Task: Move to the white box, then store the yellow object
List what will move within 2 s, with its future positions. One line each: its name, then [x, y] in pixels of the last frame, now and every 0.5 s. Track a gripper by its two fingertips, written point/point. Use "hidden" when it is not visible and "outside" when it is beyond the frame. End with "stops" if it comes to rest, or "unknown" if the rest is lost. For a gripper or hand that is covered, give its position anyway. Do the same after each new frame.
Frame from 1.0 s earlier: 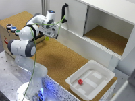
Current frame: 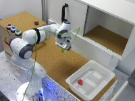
small yellow block: [63, 50] [73, 59] [78, 65] [80, 70] [83, 76]
gripper: [65, 49]/[63, 47] [75, 58]/[73, 56] [81, 67]/[79, 65] [84, 75]/[83, 73] [86, 77]/[85, 74]

